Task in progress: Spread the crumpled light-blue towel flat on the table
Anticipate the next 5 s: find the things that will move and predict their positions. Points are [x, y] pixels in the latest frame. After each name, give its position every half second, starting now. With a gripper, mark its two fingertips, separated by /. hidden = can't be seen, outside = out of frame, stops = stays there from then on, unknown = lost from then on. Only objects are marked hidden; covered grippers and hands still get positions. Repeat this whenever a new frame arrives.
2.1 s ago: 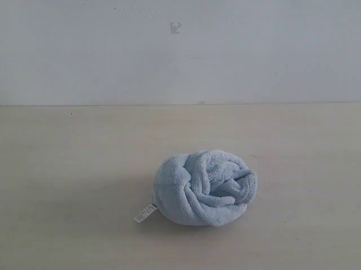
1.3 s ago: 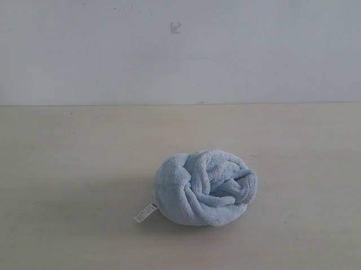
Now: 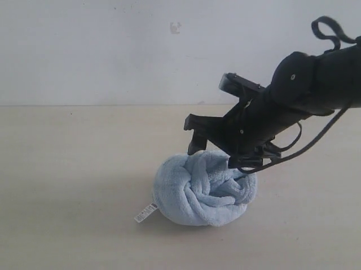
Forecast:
light-blue towel: [203, 188] [202, 190] [217, 151] [177, 173] [148, 157] [133, 148] [123, 141] [136, 143] [132, 149] [146, 174] [165, 203]
robot's left gripper: outside outside outside outside outside outside [55, 170]/[68, 157] [92, 167]/[95, 166] [76, 168]/[80, 166] [57, 170]/[61, 169] [66, 160]/[74, 158]
robot's right gripper: [192, 151]/[230, 163] [208, 166]/[214, 166] [222, 126]/[228, 125] [190, 140]/[195, 138] [164, 124]/[168, 121] [142, 128]/[147, 123] [128, 117]/[133, 112] [126, 132]/[131, 126] [151, 135]/[155, 130] [253, 76]/[259, 75] [281, 163]/[292, 160]

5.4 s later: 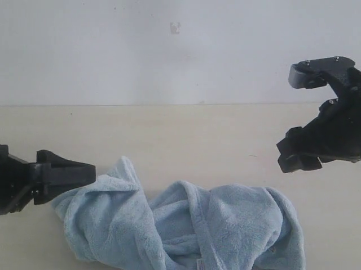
light-blue towel: [180, 226] [180, 226] [180, 226] [180, 223] [173, 207] [147, 194] [144, 193] [151, 180] [171, 178] [169, 207] [171, 219]
robot's left gripper: [61, 180]/[92, 172] [66, 162]/[98, 165] [88, 181]/[109, 207] [99, 196]/[106, 205] [64, 105]/[66, 106] [36, 88]/[38, 89] [36, 89]/[39, 90] [35, 93]/[38, 94] [37, 99]/[40, 100] [38, 132]/[41, 133] outside
robot's right gripper: [281, 165]/[318, 157] [248, 179]/[279, 163] [247, 176]/[279, 161] [247, 176]/[279, 161] [247, 203]/[277, 185] outside outside/[197, 267] [195, 118]/[196, 118] [244, 151]/[277, 146] [236, 170]/[263, 157] [236, 171]/[263, 158]

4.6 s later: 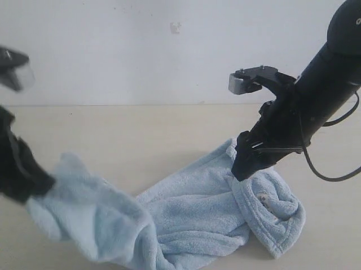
light-blue towel: [168, 213] [171, 221] [172, 222] [172, 222] [172, 222] [171, 221] [169, 219] [157, 215] [133, 204] [138, 186] [149, 218]
robot's left gripper: [46, 182]/[48, 184] outside [25, 140]/[59, 165] [64, 154]/[94, 171] [77, 176]/[106, 183] [82, 195]/[99, 200] [87, 172]/[89, 173] [75, 151]/[77, 151] [51, 119]/[54, 119] outside outside
robot's right gripper: [237, 174]/[264, 160] [236, 171]/[263, 158] [233, 169]/[261, 156] [233, 168]/[261, 156] [232, 167]/[260, 155] [233, 169]/[261, 156] [266, 232]/[295, 211] [248, 255]/[275, 233] [262, 217]/[264, 216] [339, 124]/[341, 123] outside

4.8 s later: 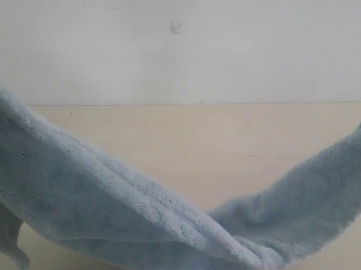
light-blue towel: [158, 205] [135, 236] [135, 234] [137, 236] [138, 237] [159, 234] [195, 228] [182, 223] [168, 214] [158, 205] [158, 205]
robot's right gripper: outside [341, 190]/[342, 189] [285, 165]/[320, 150] [285, 167]/[318, 157] [283, 171]/[308, 164] [291, 172]/[292, 172] outside outside [305, 86]/[311, 84] [290, 99]/[315, 91] [321, 152]/[321, 152]

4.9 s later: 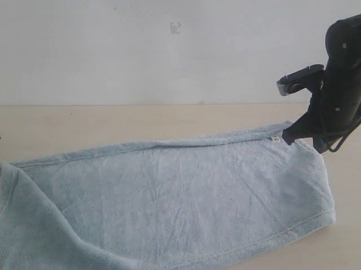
light-blue towel: [158, 205] [158, 205] [158, 205] [155, 205] [152, 205] stops
robot's right gripper: [319, 150]/[320, 149] [317, 143]/[317, 143] [314, 141]/[314, 141] [309, 139]/[309, 139] [298, 149]/[298, 149] [272, 161]/[272, 161] [234, 164]/[234, 164] [307, 147]/[333, 150] [297, 161]/[321, 161] [285, 176]/[295, 176] [273, 145]/[275, 145]

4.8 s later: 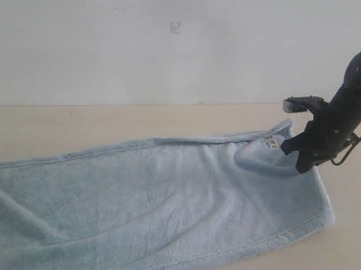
light-blue towel: [152, 204] [149, 203] [145, 203] [141, 202] [152, 207] [182, 217] [182, 218] [182, 218] [185, 217] [188, 215] [188, 215]
robot's left gripper: outside outside outside outside outside outside outside [29, 182]/[32, 182] [30, 182]/[32, 182] [12, 166]/[35, 166] [36, 161]/[59, 163]
robot's right gripper: [299, 169]/[301, 169] [216, 185]/[237, 169] [260, 184]/[283, 174] [260, 205]/[284, 198] [303, 199]/[305, 199] outside [346, 187]/outside [332, 187]/[334, 186] [341, 154]/[342, 154] [333, 110]/[334, 110] [355, 128]/[356, 129]

